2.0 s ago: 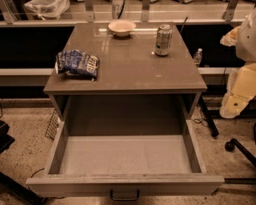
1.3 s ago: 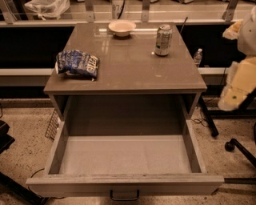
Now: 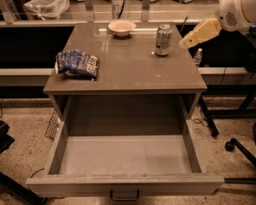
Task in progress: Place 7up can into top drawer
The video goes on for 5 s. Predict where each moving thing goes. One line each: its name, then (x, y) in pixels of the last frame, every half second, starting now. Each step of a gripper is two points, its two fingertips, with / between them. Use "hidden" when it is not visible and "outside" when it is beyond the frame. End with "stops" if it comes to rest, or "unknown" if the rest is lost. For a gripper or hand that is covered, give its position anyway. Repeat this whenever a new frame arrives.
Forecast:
7up can: (164, 40) (164, 40) (164, 40) (164, 40) (164, 40) (163, 40) (163, 40) (159, 39) (156, 38) (156, 29) (157, 15)
robot gripper: (182, 45)/(184, 42) (176, 41)/(179, 37) (173, 38)/(176, 35) (164, 39)/(168, 34) (156, 39)/(161, 33) (150, 38)/(156, 32) (149, 37)/(157, 31) (148, 35)/(157, 30) (148, 35)/(156, 30) (146, 25)/(156, 20) (146, 8)/(156, 4)

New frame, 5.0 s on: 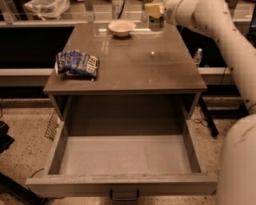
7up can: (157, 15) (166, 18) (177, 36) (186, 60) (192, 74) (176, 91) (160, 107) (151, 125) (147, 137) (146, 138) (146, 139)
robot gripper: (146, 8)/(156, 4) (155, 12)/(163, 7) (164, 34)/(172, 25) (173, 58)/(180, 47) (179, 72)/(185, 61) (165, 91)/(171, 78) (150, 110)/(157, 95) (142, 128)/(146, 112) (139, 140)/(142, 124) (138, 142)/(142, 125) (137, 143)/(141, 127)

